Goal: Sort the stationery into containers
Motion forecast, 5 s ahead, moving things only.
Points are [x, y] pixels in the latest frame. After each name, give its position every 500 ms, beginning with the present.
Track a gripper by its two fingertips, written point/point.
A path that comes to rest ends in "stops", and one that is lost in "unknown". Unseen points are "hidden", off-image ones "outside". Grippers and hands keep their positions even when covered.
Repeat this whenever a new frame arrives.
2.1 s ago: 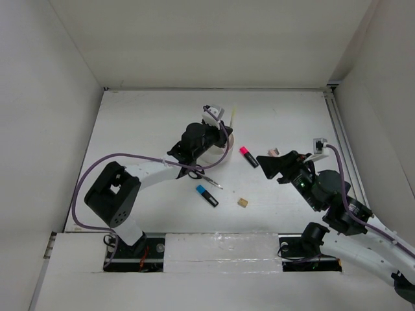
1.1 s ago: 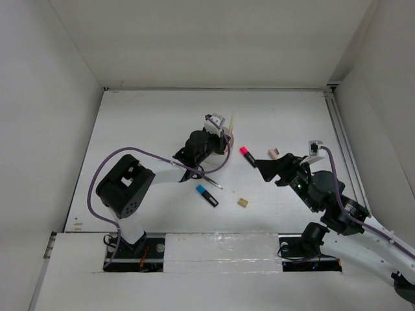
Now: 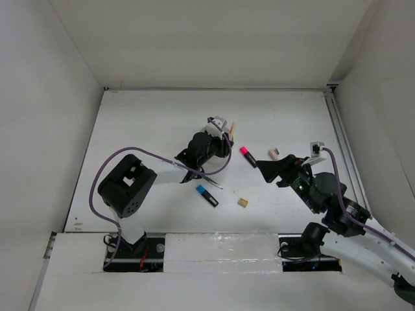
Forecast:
pink-capped black highlighter: [249, 157] [249, 157] [249, 157] [249, 157] [249, 153] [250, 149] [234, 144] [229, 142] [225, 141] hidden hidden
robot's left gripper: [227, 139]/[232, 141] [228, 128]/[247, 139] [200, 118]/[224, 113] [168, 145]/[192, 137] [163, 147]/[187, 138] [171, 148]/[195, 141] [207, 139]/[227, 139] [221, 139]/[232, 140] [224, 132]/[227, 132] [218, 99]/[221, 99] [205, 105]/[208, 104]
robot's right gripper: [256, 161]/[269, 162] [256, 159]/[272, 161] [247, 149]/[268, 151] [246, 150]/[265, 148] [245, 160]/[255, 158] [251, 161]/[256, 161] [227, 154]/[233, 152] [221, 155]/[226, 152] [224, 152]/[244, 144] [252, 162]/[273, 155] [251, 166]/[271, 159]

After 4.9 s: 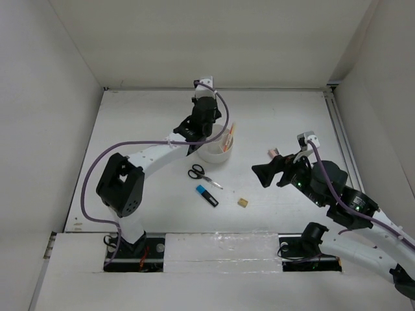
blue-capped black highlighter: [207, 196] [207, 196] [207, 196] [207, 196] [207, 196] [207, 196] hidden hidden [201, 179] [199, 165] [198, 153]
robot's left gripper: [210, 101]/[213, 101] [197, 113]/[200, 113] [202, 113]/[205, 113] [201, 119]/[207, 119] [187, 113]/[211, 113] [161, 125]/[183, 113] [139, 149]/[162, 135] [135, 151]/[159, 138] [174, 155]/[194, 149] [187, 157]/[204, 153] [200, 152]/[202, 151]
robot's right gripper: [252, 166]/[272, 159] [248, 170]/[267, 161] [246, 171]/[265, 162] [245, 173]/[263, 163] [238, 176]/[255, 166] [213, 202]/[230, 189] [202, 204]/[214, 194] [205, 204]/[209, 200] [199, 181]/[205, 178] [196, 170]/[202, 167] [190, 167]/[211, 159]

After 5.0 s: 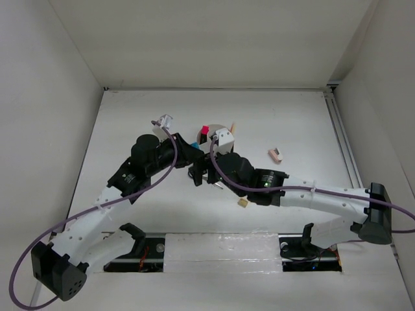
blue-capped black highlighter: [198, 153] [195, 134] [199, 115] [200, 119] hidden [202, 135] stops
robot's left gripper: [200, 152]/[202, 151] [195, 131]/[198, 131] [200, 112]/[202, 112] [200, 114]/[203, 114] [199, 121]/[205, 121] [183, 119]/[206, 118] [156, 120]/[178, 106] [153, 140]/[177, 130] [165, 144]/[189, 140] [170, 144]/[193, 143] [170, 144]/[193, 143]
robot's right gripper: [190, 167]/[211, 159] [210, 167]/[232, 160] [218, 174]/[240, 167] [220, 175]/[242, 168] [220, 176]/[242, 168] [219, 177]/[241, 169] [224, 175]/[246, 170] [233, 201]/[254, 199] [233, 211]/[254, 206] [230, 207]/[248, 201] [231, 206]/[243, 202]

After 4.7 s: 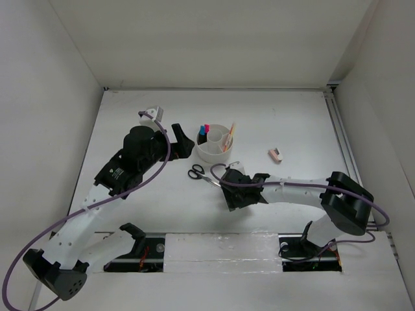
small tan eraser: hidden hidden hidden [233, 185] [231, 179] [228, 171] hidden [219, 150] hidden hidden hidden
robot's left gripper: [170, 144]/[193, 143] [170, 144]/[193, 143] [170, 144]/[193, 143] [181, 144]/[202, 145] [208, 155]/[219, 162] [218, 160]/[227, 164] [223, 162]/[224, 162] [221, 152]/[222, 152] [222, 106]/[223, 105] [220, 112]/[222, 111] [219, 118]/[221, 117]
robot's right gripper: [231, 206]/[245, 201] [231, 206]/[243, 202] [232, 209]/[236, 208] [229, 204]/[233, 202] [232, 180]/[236, 178] [225, 173]/[229, 170] [217, 168]/[220, 165] [213, 168]/[233, 155] [249, 162]/[270, 157] [252, 165]/[273, 162] [255, 167]/[276, 163]

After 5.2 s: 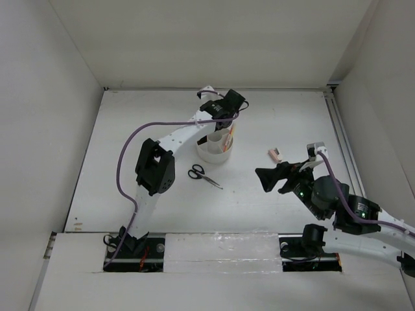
pale pink mini stapler: [276, 155] [276, 155] [276, 155] [276, 155] [276, 155] [276, 155] [276, 155] [276, 155] [271, 155] [238, 154] hidden
robot's left gripper: [219, 123]/[220, 122] [219, 126]/[220, 125] [219, 126]/[222, 124] [219, 125]/[223, 123] [213, 117]/[233, 105] [170, 127]/[192, 115] [166, 144]/[189, 137] [171, 142]/[194, 138] [173, 141]/[196, 138] [195, 145]/[212, 146] [208, 150]/[221, 151]
robot's right gripper: [256, 168]/[276, 164] [255, 170]/[275, 166] [255, 170]/[275, 166] [256, 170]/[276, 166] [250, 162]/[273, 163] [267, 159]/[288, 164] [266, 152]/[287, 154] [269, 159]/[285, 159] [272, 158]/[279, 158] [237, 159]/[244, 157] [212, 160]/[219, 157]

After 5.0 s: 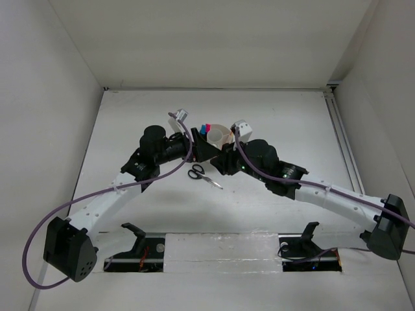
robot's left gripper: [208, 150]/[220, 151] [213, 148]/[215, 148] [192, 131]/[196, 130] [202, 139]/[206, 136] [199, 145]/[202, 141] [203, 142]/[207, 138] [205, 143]/[209, 140] [204, 146]/[211, 138] [199, 146]/[215, 128] [155, 154]/[172, 135] [149, 172]/[168, 156]
robot's right gripper: [211, 160]/[218, 156] [205, 159]/[212, 155] [221, 158]/[242, 152] [241, 162]/[263, 159] [245, 162]/[267, 160] [243, 164]/[264, 161] [243, 164]/[264, 161] [241, 165]/[263, 161] [231, 171]/[252, 164] [212, 192]/[227, 182] [196, 182]/[206, 174]

